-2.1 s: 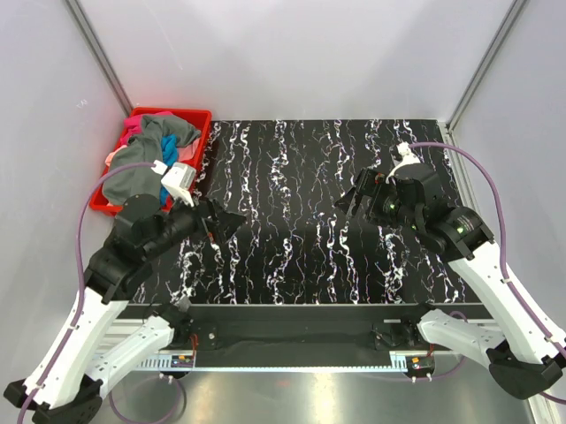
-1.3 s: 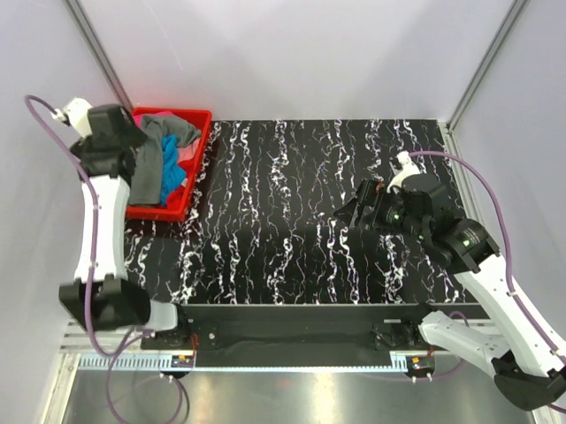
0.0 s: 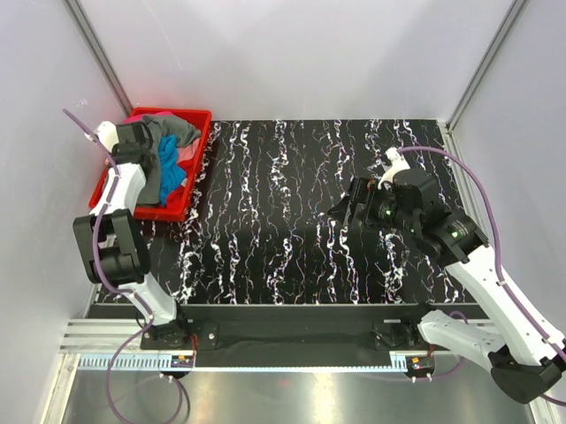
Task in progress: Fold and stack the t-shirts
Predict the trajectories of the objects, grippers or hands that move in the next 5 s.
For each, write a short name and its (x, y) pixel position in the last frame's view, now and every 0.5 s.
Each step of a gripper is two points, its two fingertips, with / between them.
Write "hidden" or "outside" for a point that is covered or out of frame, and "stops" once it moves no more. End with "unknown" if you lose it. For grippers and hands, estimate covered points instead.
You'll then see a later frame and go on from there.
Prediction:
grey t-shirt: (147, 161) (152, 159) (239, 174) (286, 257) (272, 259) (270, 259) (295, 222) (316, 202) (310, 229) (305, 228) (304, 228)
robot's left gripper: (137, 167)/(143, 160) (177, 131)/(177, 131) (221, 94)/(221, 94) (230, 243)/(230, 243) (205, 234)/(205, 234) (210, 233)/(210, 233) (203, 141)/(203, 141) (243, 242)/(245, 242) (240, 248)/(247, 248) (211, 261)/(229, 252) (214, 278)/(225, 264)
robot's right gripper: (330, 211)/(356, 214) (330, 211)/(356, 214) (356, 204)/(383, 209) (338, 237)/(360, 242) (328, 268)/(344, 275) (332, 265)/(332, 265) (408, 136)/(408, 136) (396, 226)/(396, 226) (374, 250)/(374, 250) (364, 231)/(364, 231) (360, 229)/(360, 229)

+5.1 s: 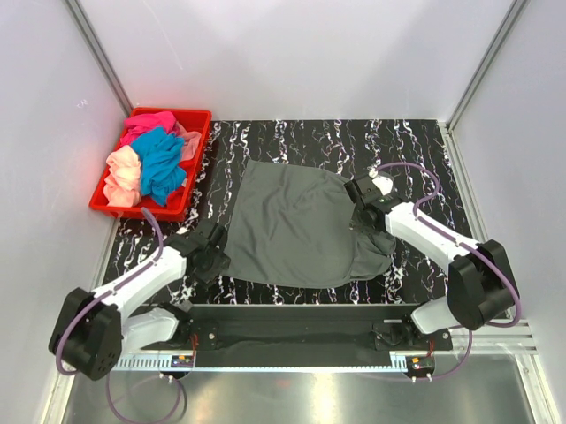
grey t-shirt: (304, 228) (304, 228) (304, 225) (304, 223) (304, 223) (304, 222) (307, 218) (315, 198) (296, 196) (315, 186) (305, 138)
robot's left gripper: (214, 280)/(225, 267) (222, 268)/(222, 268) (206, 231)/(206, 231) (206, 238)/(206, 238) (207, 239)/(207, 239) (205, 238)/(205, 238) (205, 234)/(205, 234) (178, 128)/(178, 128) (154, 121)/(154, 121) (213, 95)/(213, 95) (183, 53)/(183, 53)
robot's right gripper: (360, 229)/(360, 229) (354, 228)/(377, 235) (368, 260)/(381, 267) (367, 273)/(377, 281) (368, 265)/(376, 273) (366, 268)/(374, 275) (366, 271)/(366, 271) (422, 138)/(422, 138) (518, 157)/(518, 157) (421, 82)/(421, 82) (463, 45)/(463, 45)

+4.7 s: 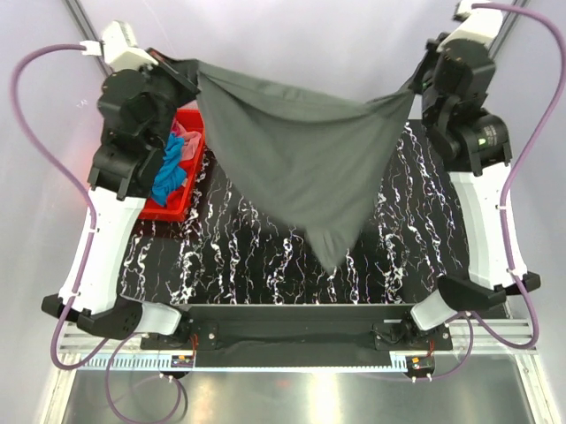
grey t-shirt: (305, 152) (305, 126) (320, 198) (320, 248) (313, 238) (308, 214) (312, 182) (314, 181) (316, 231) (310, 243) (302, 221)
robot's left gripper: (193, 60)/(193, 60) (184, 90)/(184, 90) (168, 136)/(168, 136) (231, 138)/(231, 138) (232, 170)/(232, 170) (230, 144)/(230, 144) (200, 99)/(200, 99) (153, 124)/(153, 124) (195, 119)/(195, 119) (229, 166)/(229, 166) (225, 141)/(225, 141)
robot's right gripper: (429, 60)/(429, 60) (497, 92)/(497, 92) outside (432, 113)/(432, 113) (391, 148)/(391, 148) (386, 130)/(386, 130) (440, 79)/(440, 79) (554, 159)/(554, 159) (488, 119)/(488, 119) (396, 162)/(396, 162) (383, 140)/(383, 140)

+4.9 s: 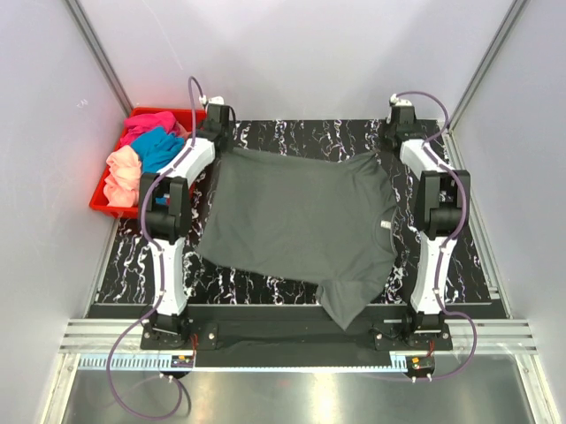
grey t-shirt: (302, 223) (302, 207) (302, 213) (302, 217) stops
robot's left gripper: (225, 145)/(225, 145) (221, 142)/(221, 142) (220, 153)/(220, 153) (220, 167)/(220, 167) (221, 177)/(221, 177) (216, 174)/(216, 174) (212, 183)/(222, 182) (219, 166)/(236, 165) (232, 175)/(248, 173) stops
robot's right gripper: (383, 145)/(383, 145) (381, 144)/(381, 144) (385, 164)/(385, 164) (384, 189)/(384, 189) (384, 196)/(384, 196) (384, 191)/(384, 191) (379, 203)/(385, 206) (380, 179)/(393, 185) (382, 178)/(388, 181) (377, 171)/(384, 175) (380, 177)/(380, 177)

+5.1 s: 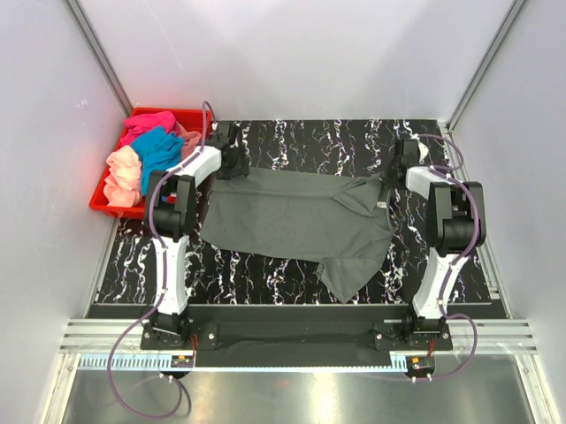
robot's left gripper: (228, 178)/(244, 175) (227, 177)/(243, 173) (232, 157)/(252, 152) (229, 182)/(249, 176) (218, 192)/(235, 183) (219, 185)/(236, 176) (219, 186)/(236, 176) (214, 189)/(233, 180) (196, 191)/(216, 177) (193, 230)/(211, 214) (196, 231)/(213, 216)
robot's right gripper: (386, 181)/(386, 181) (393, 182)/(393, 182) (394, 173)/(400, 177) (355, 202)/(361, 204) (360, 208)/(367, 208) (361, 207)/(369, 207) (363, 202)/(363, 202) (362, 216)/(362, 216) (336, 236)/(346, 236) (332, 308)/(341, 306) (337, 305)/(347, 303)

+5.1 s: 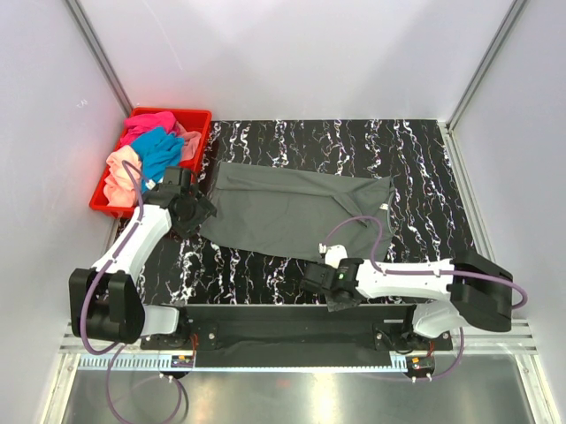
grey t-shirt: (302, 219) (302, 219) (302, 220) (302, 221) (303, 221) (303, 219) (302, 211) (299, 207) stops
robot's left gripper: (197, 231)/(213, 215) (196, 228)/(213, 213) (203, 246)/(214, 231) (196, 247)/(203, 234) (202, 243)/(207, 233) (204, 233)/(204, 233) (207, 209)/(207, 209) (206, 201)/(206, 201) (208, 190)/(208, 190) (212, 187)/(212, 187) (207, 190)/(217, 180)
robot's right gripper: (337, 304)/(347, 302) (337, 298)/(340, 297) (344, 291)/(344, 291) (350, 286)/(350, 286) (352, 284)/(352, 284) (357, 273)/(357, 273) (367, 243)/(367, 243) (367, 221)/(367, 221) (376, 212)/(376, 212) (374, 212)/(374, 212) (367, 216)/(367, 216)

